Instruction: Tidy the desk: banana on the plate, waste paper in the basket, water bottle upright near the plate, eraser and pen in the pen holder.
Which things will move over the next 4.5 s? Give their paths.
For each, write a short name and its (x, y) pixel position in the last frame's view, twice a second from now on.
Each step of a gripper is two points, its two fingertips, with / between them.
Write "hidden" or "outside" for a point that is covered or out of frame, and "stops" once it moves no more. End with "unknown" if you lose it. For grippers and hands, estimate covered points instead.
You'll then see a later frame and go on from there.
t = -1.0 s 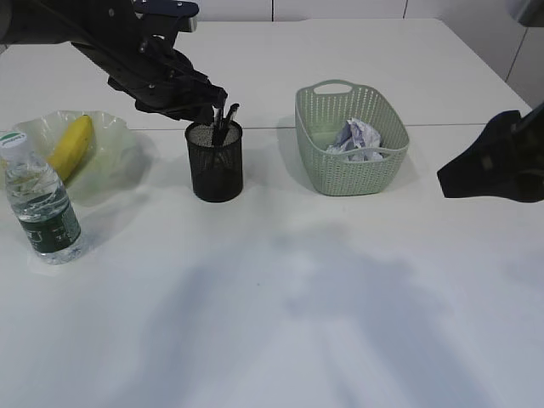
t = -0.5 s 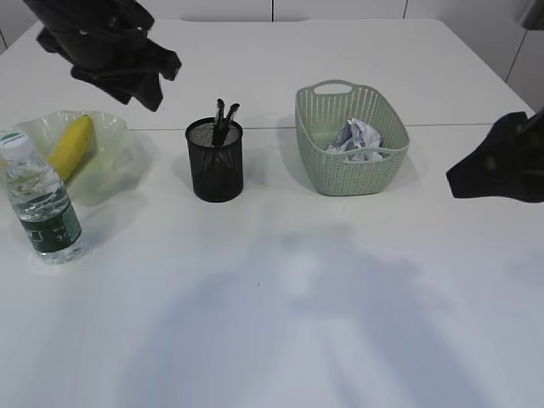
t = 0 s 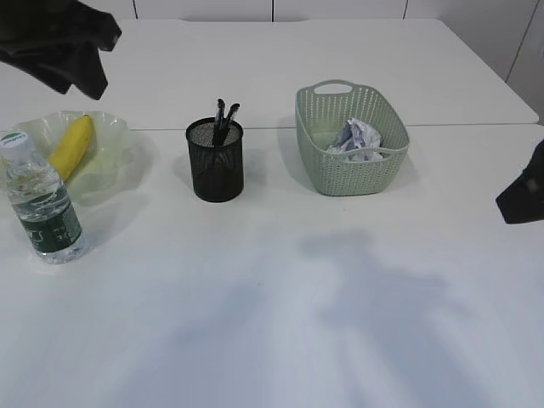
robot's left gripper: (90, 95)/(115, 99) outside outside stops
robot's right gripper: (510, 213)/outside outside outside outside stops

